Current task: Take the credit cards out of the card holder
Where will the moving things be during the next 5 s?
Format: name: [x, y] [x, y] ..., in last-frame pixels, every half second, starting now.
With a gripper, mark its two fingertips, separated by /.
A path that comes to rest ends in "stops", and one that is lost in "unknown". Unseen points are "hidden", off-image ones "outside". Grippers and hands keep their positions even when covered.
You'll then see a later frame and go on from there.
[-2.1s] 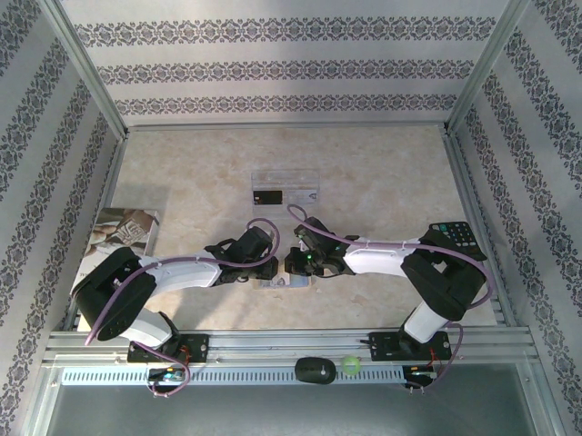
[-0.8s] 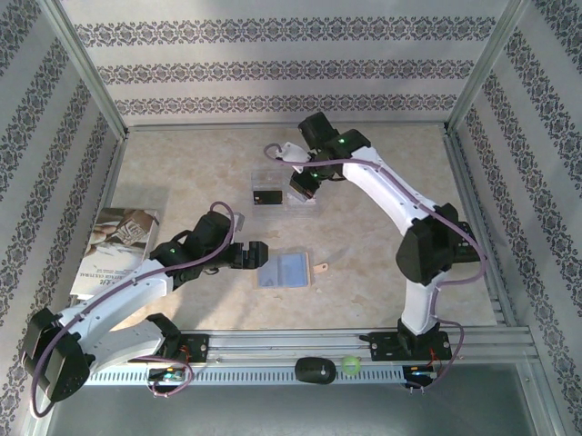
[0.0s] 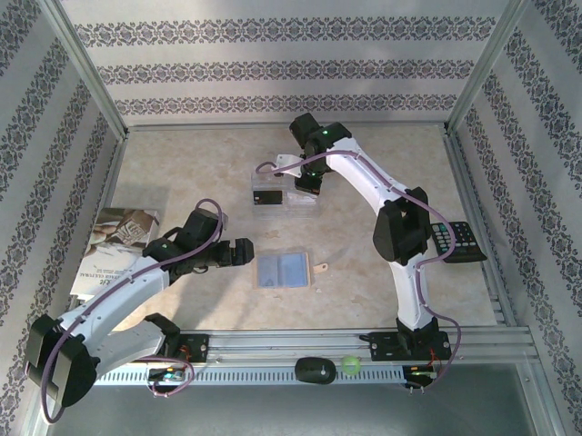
robot's left gripper: [214, 246]/[245, 243] [213, 248]/[244, 243] [213, 249]/[244, 244] [212, 250]/[243, 245] [214, 246]/[243, 240] [197, 244]/[226, 236] [195, 251]/[223, 242] [201, 254]/[224, 246] [232, 258]/[242, 256] [249, 263]/[253, 262] [252, 262]/[253, 262]
robot's right gripper: [300, 187]/[300, 187] [300, 190]/[300, 190] [300, 191]/[300, 191] [298, 189]/[299, 180] [267, 183]/[275, 173] [262, 270]/[271, 260] [259, 282]/[266, 272] [260, 276]/[260, 276] [261, 271]/[261, 271] stops

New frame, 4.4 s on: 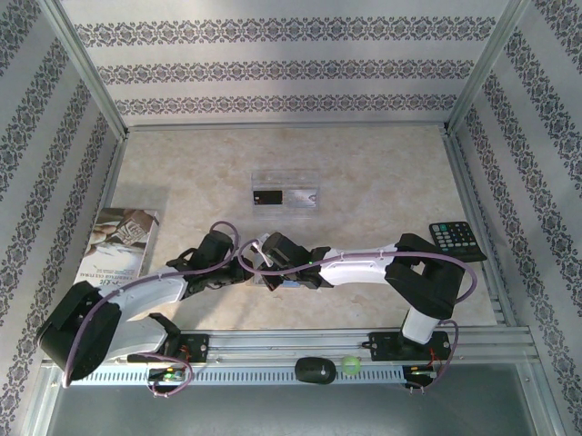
robot's left gripper: [247, 262]/[251, 261] [253, 264]/[254, 263] [251, 264]/[252, 263] [245, 260]/[246, 260] [238, 259]/[244, 258] [250, 265]/[251, 265] [252, 265]/[252, 265] [267, 258]/[267, 258] [290, 270]/[294, 271] [245, 253]/[261, 252] [243, 257]/[252, 258]
robot's right gripper: [259, 270]/[259, 270] [261, 272]/[261, 272] [260, 271]/[260, 271] [260, 271]/[260, 271] [259, 270]/[259, 270] [258, 269]/[258, 269] [274, 270]/[278, 268] [290, 248]/[301, 245] [299, 246]/[310, 244] [267, 260]/[276, 257] [263, 269]/[266, 268]

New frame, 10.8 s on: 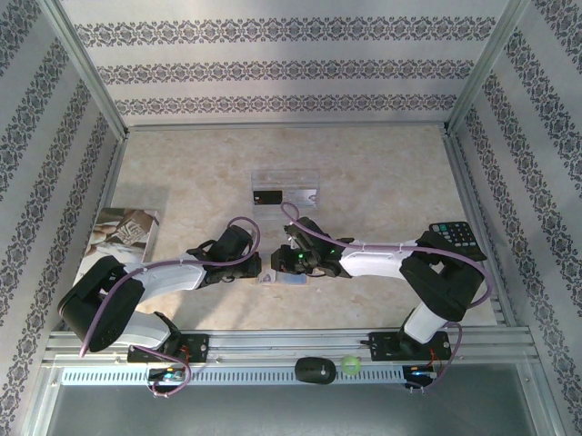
white credit card: [267, 267] [268, 267] [268, 267] [272, 267] [277, 266] [282, 267] stops
robot's left gripper: [255, 257]/[258, 257] [256, 257]/[258, 257] [256, 257]/[258, 257] [255, 255]/[257, 255] [254, 258]/[257, 257] [247, 260]/[255, 260] [267, 262]/[272, 263] [270, 259]/[273, 259] stops
robot's right gripper: [270, 265]/[273, 265] [273, 268]/[276, 268] [273, 269]/[275, 269] [272, 269]/[272, 269] [282, 265]/[282, 265] [290, 267]/[290, 267] stops

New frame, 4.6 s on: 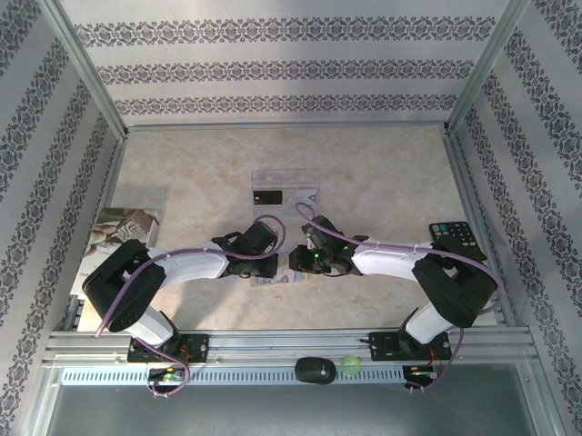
beige card holder with blue sleeves: [280, 266] [280, 266] [280, 266] [280, 266] [280, 266] [280, 266] [280, 266] [281, 266] [294, 262] [315, 258] [315, 258]
white credit card: [284, 267] [284, 267] [284, 267] [285, 267] [286, 267] [286, 267] [286, 267] [287, 267] [297, 262] [297, 259] [284, 256]
robot's left gripper: [271, 259]/[273, 259] [272, 259]/[274, 259] [269, 258]/[274, 259] [268, 250]/[274, 251] [273, 252]/[278, 253] [277, 255]/[280, 255] [277, 257]/[279, 257] [278, 257]/[280, 257] [276, 245]/[288, 247] [262, 250]/[276, 251] [242, 249]/[255, 249]
robot's right gripper: [289, 264]/[295, 265] [288, 265]/[294, 267] [291, 266]/[297, 267] [293, 261]/[299, 262] [294, 263]/[299, 264] [293, 264]/[297, 265] [293, 267]/[297, 268] [290, 266]/[291, 267] [302, 254]/[302, 254] [305, 255]/[305, 255] [275, 258]/[275, 258]

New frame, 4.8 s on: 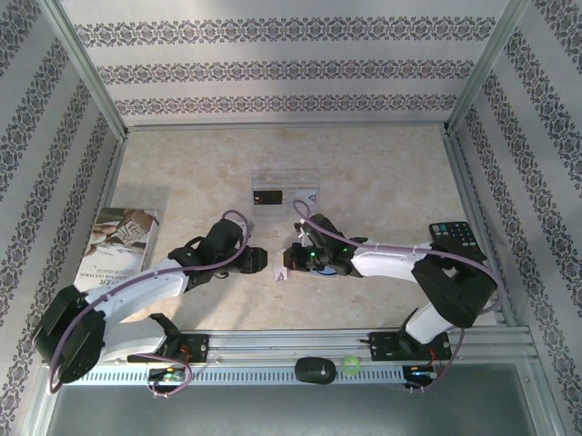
white credit card: [281, 265] [288, 243] [294, 217] [300, 192] stops
robot's left gripper: [249, 248]/[263, 248] [242, 252]/[256, 252] [240, 247]/[256, 247] [228, 242]/[246, 240] [218, 241]/[243, 237] [218, 245]/[243, 240] [220, 246]/[244, 242] [220, 247]/[244, 242] [220, 246]/[243, 242] [220, 246]/[244, 241] [216, 239]/[244, 232]
robot's right gripper: [282, 261]/[282, 261] [286, 247]/[286, 248] [293, 198]/[293, 198] [290, 179]/[290, 179] [300, 186]/[300, 185] [303, 194]/[303, 193] [299, 192]/[299, 192] [298, 188]/[298, 188] [299, 191]/[299, 191] [294, 190]/[295, 180] [276, 172]/[287, 162]

